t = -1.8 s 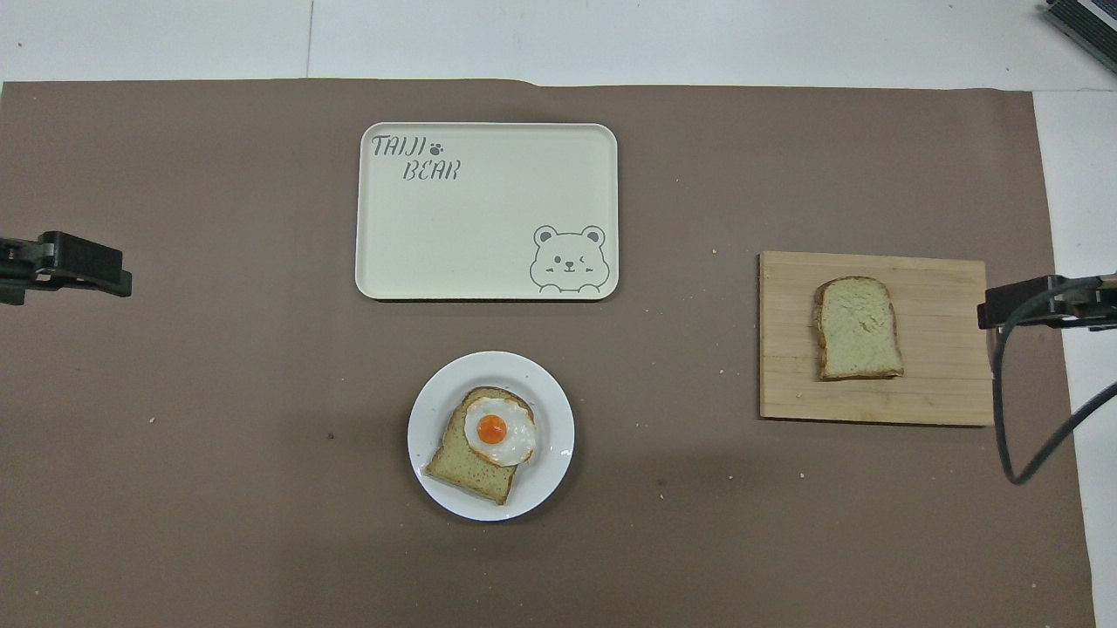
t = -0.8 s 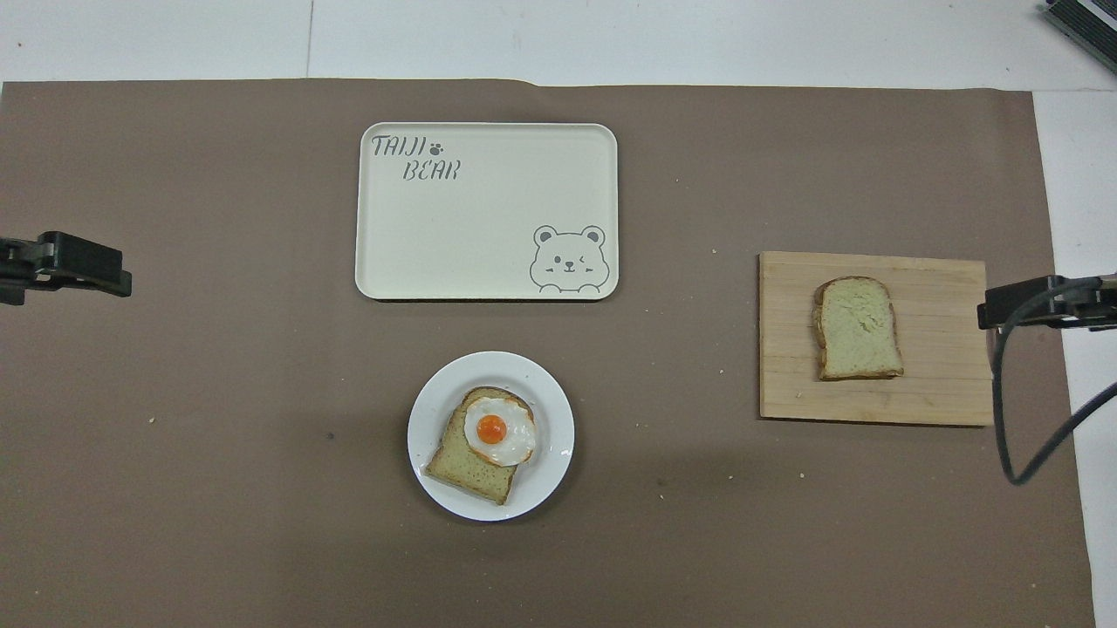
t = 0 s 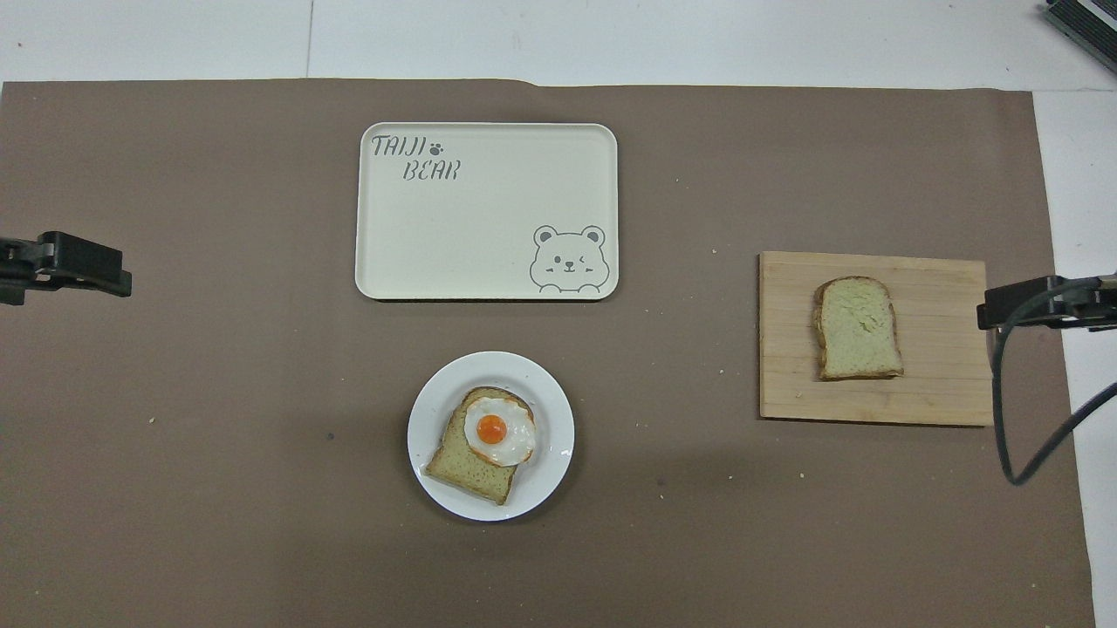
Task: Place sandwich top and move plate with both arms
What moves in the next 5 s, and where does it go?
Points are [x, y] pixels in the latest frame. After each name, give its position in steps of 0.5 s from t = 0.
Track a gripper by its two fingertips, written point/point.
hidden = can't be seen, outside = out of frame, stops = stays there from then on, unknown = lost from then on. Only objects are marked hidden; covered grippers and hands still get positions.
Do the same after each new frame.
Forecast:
robot's right gripper: [1090, 319]/[986, 317] [1090, 319]/[986, 317] [1089, 319]/[986, 317] [1092, 320]/[989, 318] [1064, 310]/[967, 307] [1018, 293]/[934, 293] [972, 271]/[901, 272] [937, 278]/[875, 279] [920, 297]/[864, 299] [916, 312]/[864, 314] [909, 317]/[857, 318]

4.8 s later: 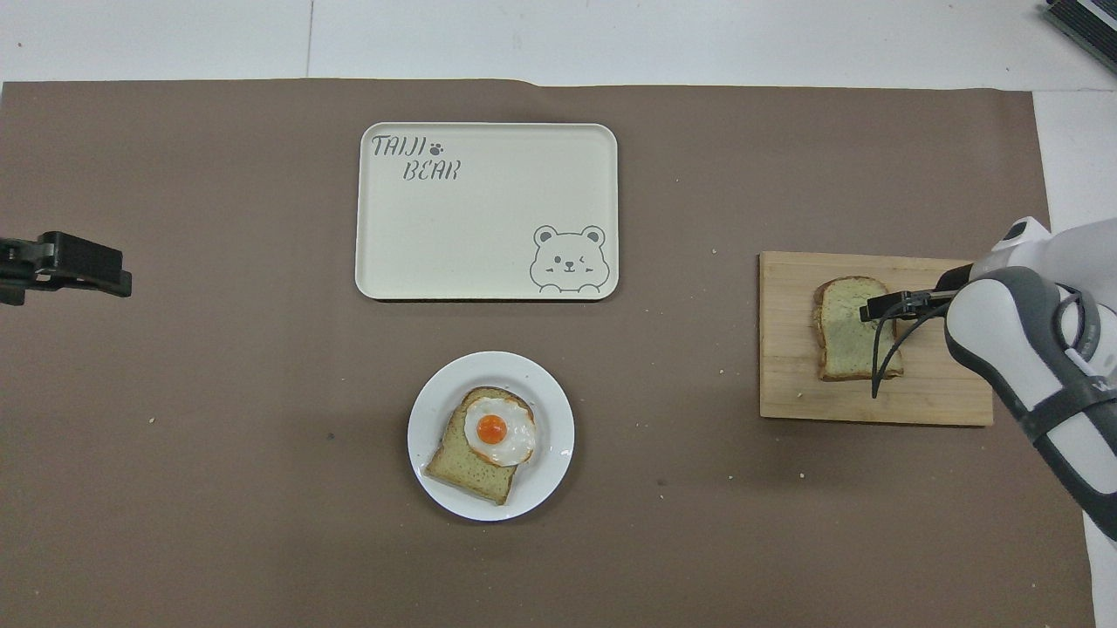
plain bread slice: [859, 328] [859, 328] [858, 327] [855, 325] [857, 314] [803, 317] [696, 343] [620, 375] [533, 408] [505, 414] [482, 425]
robot's right gripper: [913, 314]/[861, 316] [897, 317]/[857, 317] [883, 316]/[867, 316] [881, 308]/[874, 308] [891, 302]/[884, 303] [824, 300]/[815, 301] [713, 328]/[703, 329] [615, 378]/[606, 379] [554, 389]/[544, 390] [507, 410]/[497, 410] [515, 420]/[506, 421]

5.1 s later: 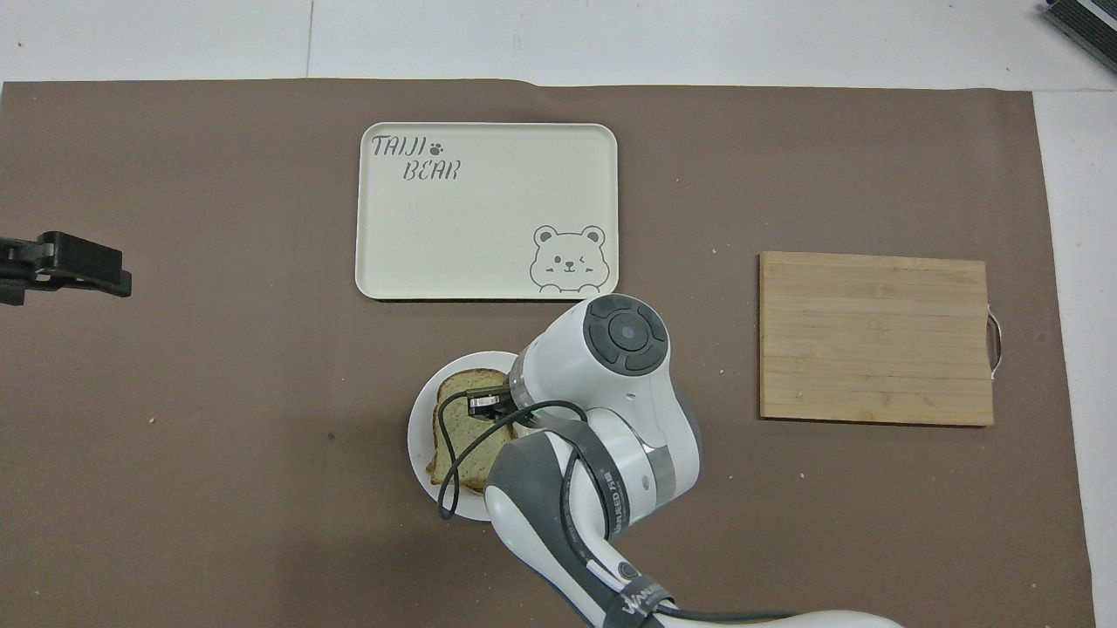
robot's left gripper: [119, 285]/[19, 294] [119, 285]/[19, 294] [121, 285]/[21, 294] [159, 288]/[66, 296] [247, 313]/[174, 319] [353, 347]/[291, 347] [406, 394]/[365, 391] [438, 419]/[404, 414] [441, 423]/[414, 418] [454, 434]/[441, 432] [441, 428]/[436, 427]
robot's right gripper: [516, 420]/[507, 420] [521, 417]/[506, 417] [565, 376]/[502, 380] [654, 318]/[586, 320] [733, 313]/[659, 314] [848, 312]/[768, 306] [949, 309]/[865, 296] [1050, 300]/[952, 290] outside/[1010, 302] outside/[1012, 328] [1114, 335]/[1007, 331]

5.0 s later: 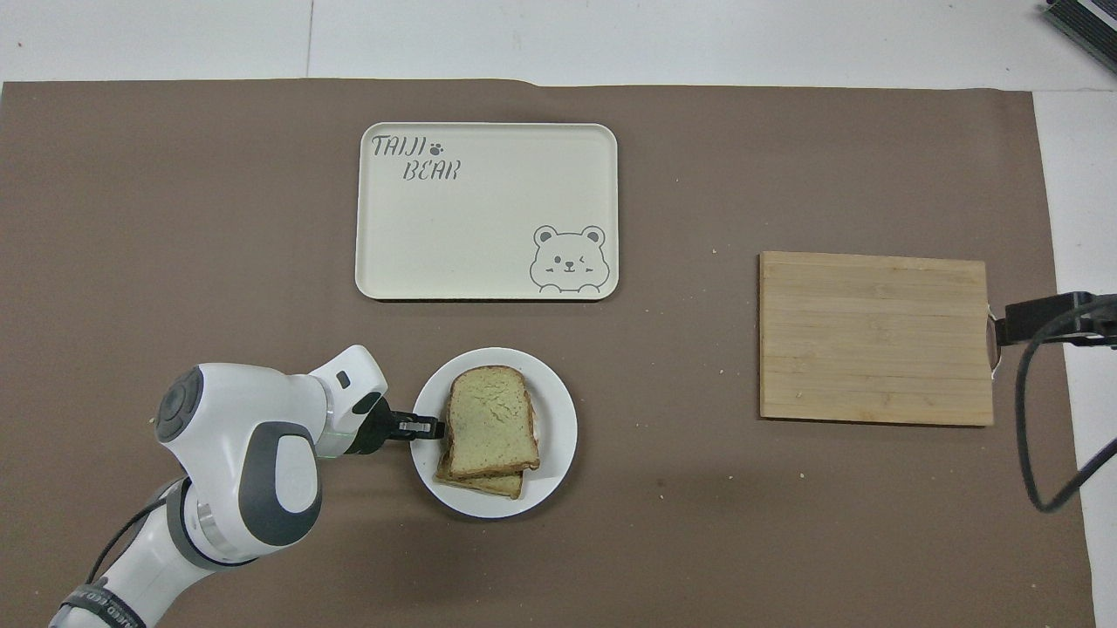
plain bread slice: [492, 422] [484, 399] [472, 376] [462, 311] [454, 220] [458, 200] [494, 197] stops
round white plate: [494, 433] [483, 411] [470, 391] [461, 327] [455, 235] [460, 214] [496, 211] stops
bread slice with egg topping: [485, 443] [473, 421] [460, 401] [451, 335] [447, 244] [451, 223] [489, 218] stops
robot's left gripper: [440, 427]/[435, 426] [423, 409]/[420, 409] [408, 370]/[406, 370] [391, 284]/[388, 285] [400, 232]/[397, 233] [409, 206]/[406, 207] [437, 212]/[431, 215] [394, 189]/[359, 205] [331, 193]/[275, 203] [216, 214]/[136, 214] [131, 276]/[31, 276]

